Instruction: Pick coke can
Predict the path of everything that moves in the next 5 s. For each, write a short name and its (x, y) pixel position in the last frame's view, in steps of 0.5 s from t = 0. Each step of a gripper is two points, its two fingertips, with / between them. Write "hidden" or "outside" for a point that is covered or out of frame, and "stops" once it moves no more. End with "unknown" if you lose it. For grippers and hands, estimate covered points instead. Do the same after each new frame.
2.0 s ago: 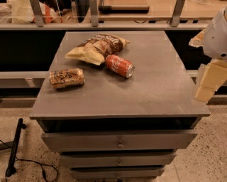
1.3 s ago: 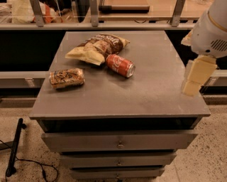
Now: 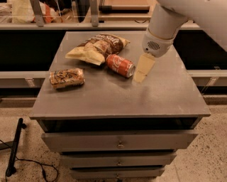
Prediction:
red coke can: (121, 66) (121, 66) (121, 66) (121, 65) (122, 64) (123, 61) (124, 59) (126, 52) (139, 46) (158, 46) (168, 48)
robot gripper: (135, 85)/(145, 46) (124, 83)/(135, 48) (114, 82)/(127, 50) (113, 78)/(125, 53) (118, 73)/(128, 58) (120, 71)/(129, 56) (122, 69)/(130, 54) (124, 64)/(130, 48) (135, 59)/(143, 42) (152, 59)/(159, 43) (161, 59)/(167, 45)

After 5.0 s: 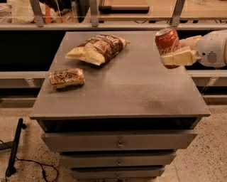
red coke can: (168, 48) (167, 47) (165, 47) (157, 50) (148, 54) (143, 54) (139, 56) (138, 58) (137, 60) (138, 61) (139, 61)
robot gripper: (161, 59)/(167, 45) (159, 58)/(165, 45) (156, 57)/(162, 45) (148, 60)/(154, 49) (140, 62)/(146, 52) (136, 62)/(142, 53) (132, 64)/(138, 54) (131, 66)/(137, 56) (130, 69)/(136, 58) (128, 71)/(139, 56) (126, 74)/(143, 54)

